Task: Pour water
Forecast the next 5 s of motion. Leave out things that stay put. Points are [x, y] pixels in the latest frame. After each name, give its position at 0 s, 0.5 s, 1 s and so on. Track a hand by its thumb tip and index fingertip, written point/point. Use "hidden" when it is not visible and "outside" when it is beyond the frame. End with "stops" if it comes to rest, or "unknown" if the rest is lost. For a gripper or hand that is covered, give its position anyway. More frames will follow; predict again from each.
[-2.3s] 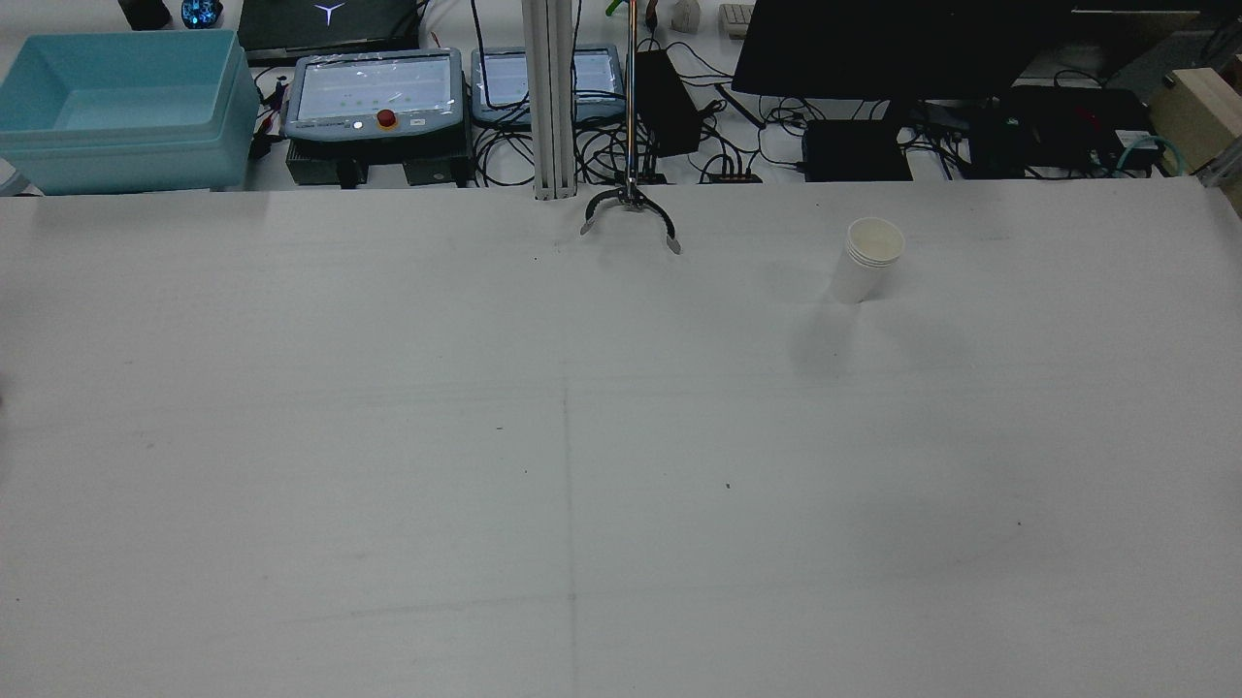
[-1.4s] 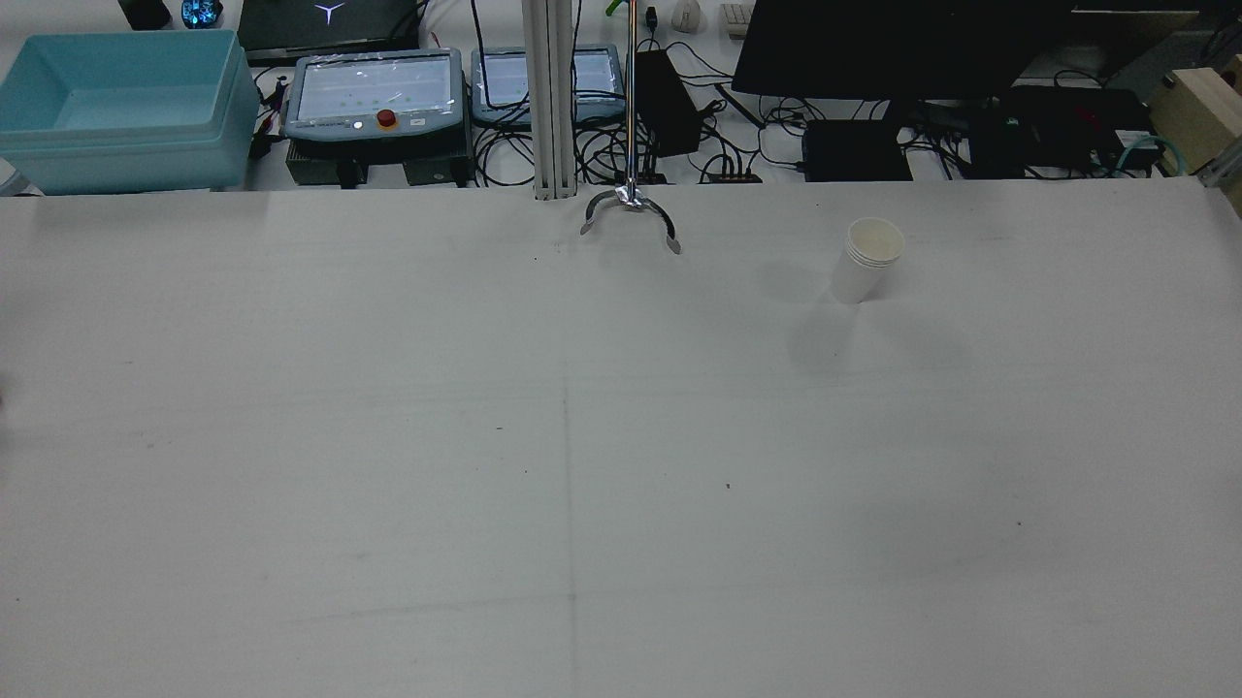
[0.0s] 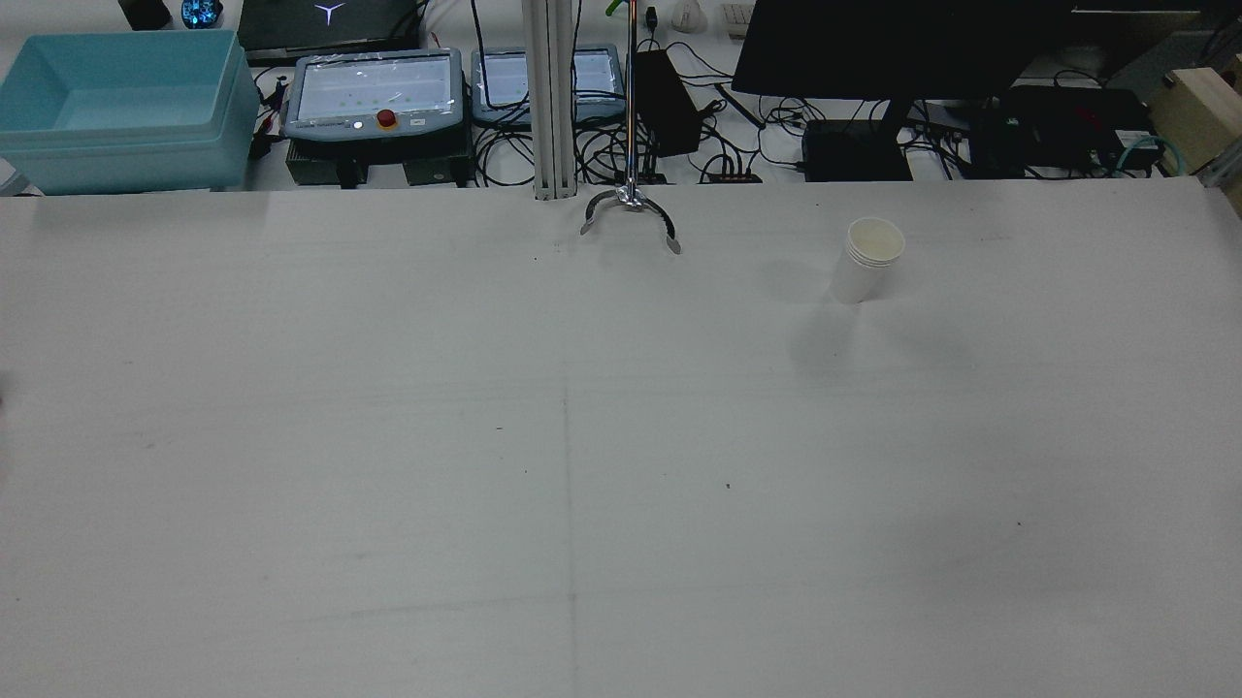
single white paper cup: hidden hidden hidden hidden hidden [0, 397] [0, 399] hidden hidden hidden [3, 332]
robot's right hand: outside outside outside outside outside outside outside outside outside [1184, 120] [994, 193]

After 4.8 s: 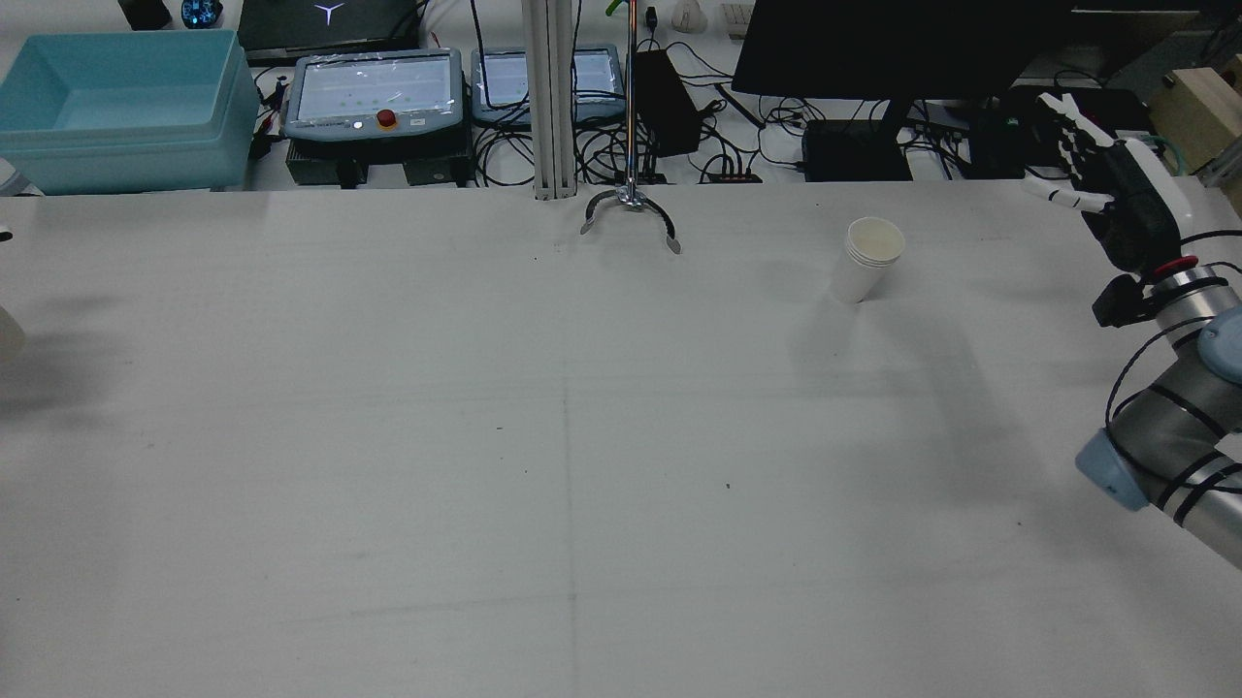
right robot hand: [1025, 184]/[1040, 97] [943, 229]/[948, 150] [918, 234]/[931, 160] [899, 243]/[912, 174] [892, 253]/[909, 187] [879, 261]/[901, 195] [874, 264]/[895, 202] [873, 265]/[889, 208] [868, 264]/[881, 211] [850, 257]/[862, 202] [842, 251]/[852, 199]

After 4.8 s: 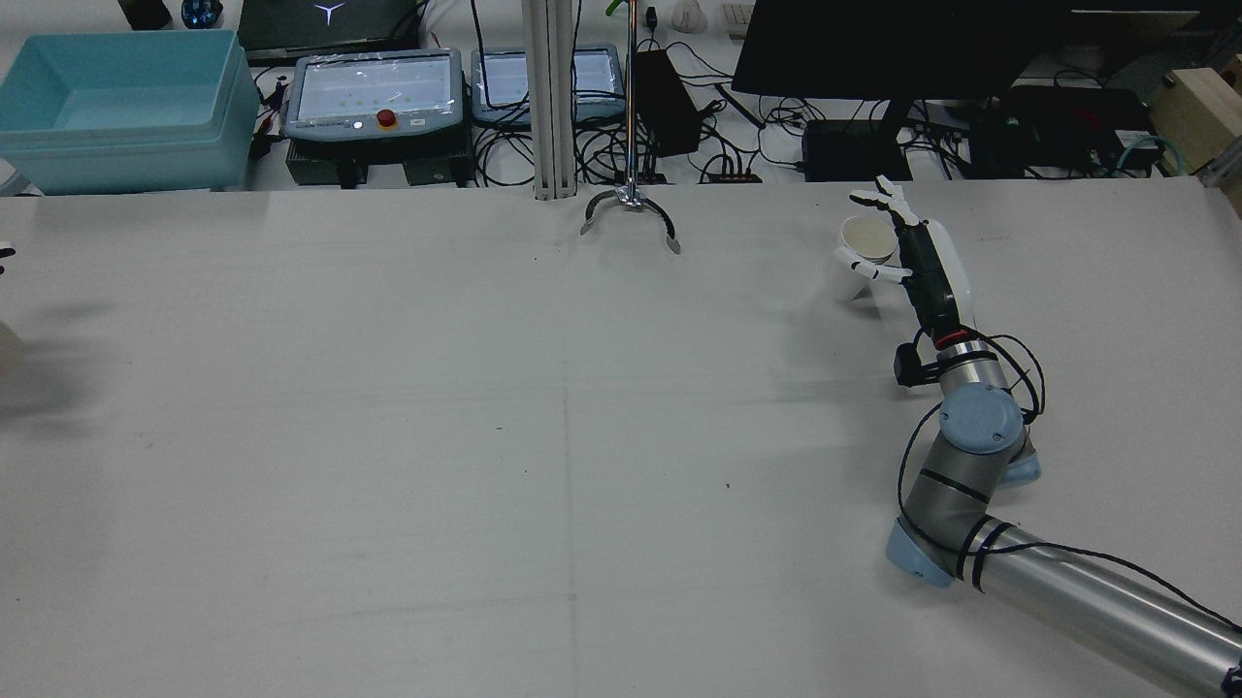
stack of white paper cups: [862, 256] [862, 255] [862, 254] [862, 254] [859, 259] [857, 264] [850, 266] [842, 241] [837, 164] [819, 96] [765, 54]
single white paper cup: [2, 345] [1, 346] [0, 348] [0, 351] [0, 353] [0, 354] [2, 353] [32, 322] [232, 310] [405, 316] [509, 369]
left robot hand: outside outside outside outside outside outside outside [25, 372]/[39, 285] [229, 371]/[259, 281] [403, 387]/[446, 295] [502, 443]/[552, 352]
right robot hand: [838, 252]/[850, 196] [848, 250]/[856, 203] [855, 249]/[862, 208] [848, 254]/[863, 202] [839, 261]/[852, 211] [831, 268]/[841, 220] [821, 265]/[834, 226] [813, 239]/[826, 205] [800, 168]/[816, 120] [772, 112]/[789, 48] [712, 98]/[717, 4]

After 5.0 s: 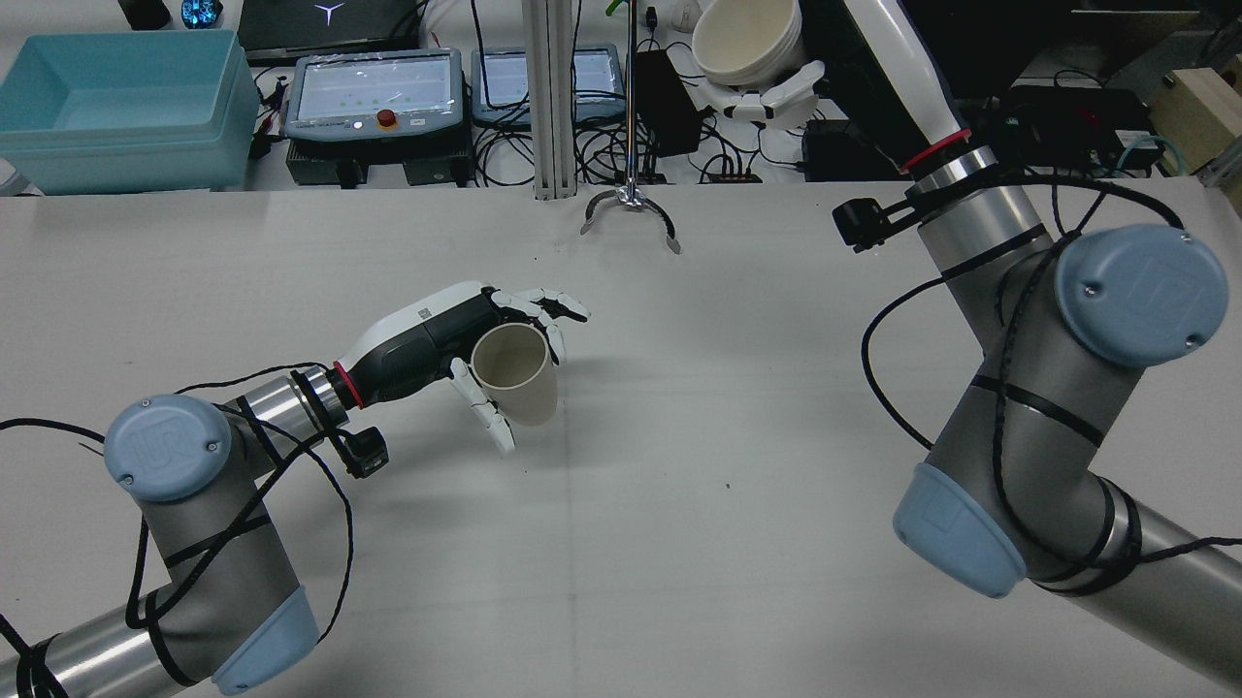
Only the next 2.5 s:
stack of white paper cups: [761, 50] [676, 152] [610, 221] [630, 186] [730, 127] [933, 48]
single white paper cup: [518, 374] [545, 379] [555, 378] [529, 346] [443, 301] [276, 246]
left robot hand: [510, 448]/[561, 357] [536, 455]/[588, 365] [547, 454]/[601, 365] [520, 421]/[576, 332] [437, 372]/[489, 284] [279, 310]/[322, 225]
right robot hand: [706, 97]/[710, 0] [651, 217]/[632, 100] [594, 287]/[565, 161] [619, 255]/[587, 126] [707, 182]/[690, 70] [873, 68]/[898, 0]

